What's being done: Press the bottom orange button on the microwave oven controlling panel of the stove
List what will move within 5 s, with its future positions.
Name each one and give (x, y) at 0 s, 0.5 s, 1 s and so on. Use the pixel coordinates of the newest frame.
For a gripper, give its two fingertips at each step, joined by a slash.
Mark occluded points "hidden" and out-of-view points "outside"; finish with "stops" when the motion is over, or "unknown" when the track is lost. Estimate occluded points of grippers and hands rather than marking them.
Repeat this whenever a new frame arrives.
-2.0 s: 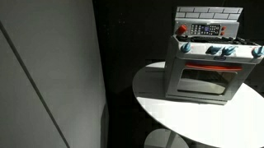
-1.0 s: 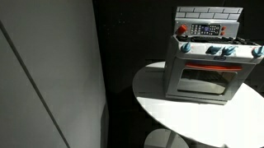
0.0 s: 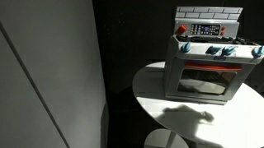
black robot gripper: outside outside outside outside outside (239, 21)/(259, 22) (236, 22)/(257, 24) (233, 23)/(254, 25) (229, 25)/(251, 27) (230, 27)/(251, 30) (230, 30)/(251, 32)

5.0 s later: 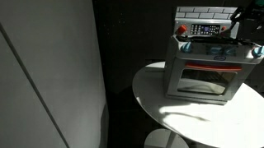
black robot gripper: (230, 30)/(251, 32) (229, 30)/(251, 33) (228, 32)/(249, 35) (227, 32)/(248, 36) (226, 33)/(247, 37) (225, 33)/(246, 37) (224, 33)/(244, 37) (224, 33)/(243, 37) (223, 33)/(243, 37) (223, 33)/(243, 37) (225, 33)/(246, 37)

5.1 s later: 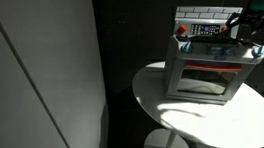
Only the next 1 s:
black robot gripper: (226, 33)/(247, 37) (235, 31)/(256, 35) (245, 30)/(262, 33)

